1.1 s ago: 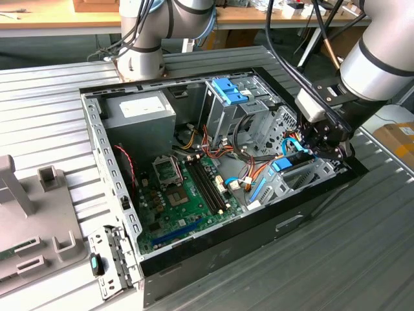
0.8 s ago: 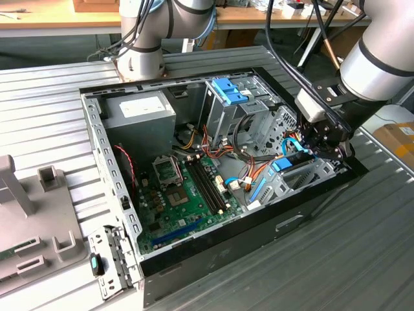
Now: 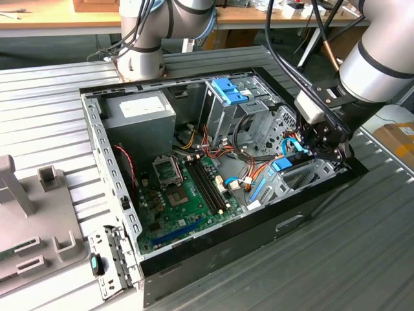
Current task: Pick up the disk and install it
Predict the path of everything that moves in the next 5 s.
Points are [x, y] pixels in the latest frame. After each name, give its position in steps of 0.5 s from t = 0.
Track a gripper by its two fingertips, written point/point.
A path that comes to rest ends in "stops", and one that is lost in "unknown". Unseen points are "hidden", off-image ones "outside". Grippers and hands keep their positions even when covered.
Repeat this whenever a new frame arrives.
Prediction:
gripper: [302, 151]/[304, 154] [302, 152]/[303, 155] [301, 153]/[303, 155] [301, 153]/[303, 155] [302, 148]/[306, 154] [307, 142]/[311, 148] [309, 138]/[313, 145] [310, 137]/[315, 143] stops

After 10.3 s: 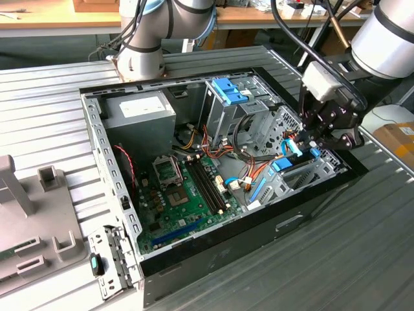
gripper: [303, 141]/[307, 148] [306, 136]/[310, 142] [306, 135]/[311, 142] [307, 135]/[311, 142] [309, 137]/[313, 143] [309, 137]/[314, 144] [310, 139]/[314, 145] [310, 139]/[314, 145] [307, 137]/[316, 149] [306, 139]/[315, 152] [307, 141]/[316, 153]

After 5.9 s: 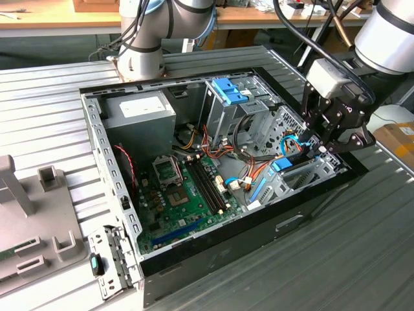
gripper: [307, 141]/[316, 154] [306, 141]/[316, 154] [306, 142]/[316, 154] [310, 146]/[312, 149] [309, 146]/[311, 149] [306, 142]/[308, 145] [307, 144]/[308, 147] [306, 146]/[308, 148] [305, 146]/[307, 148] [302, 142]/[304, 145] [304, 147]/[306, 150]

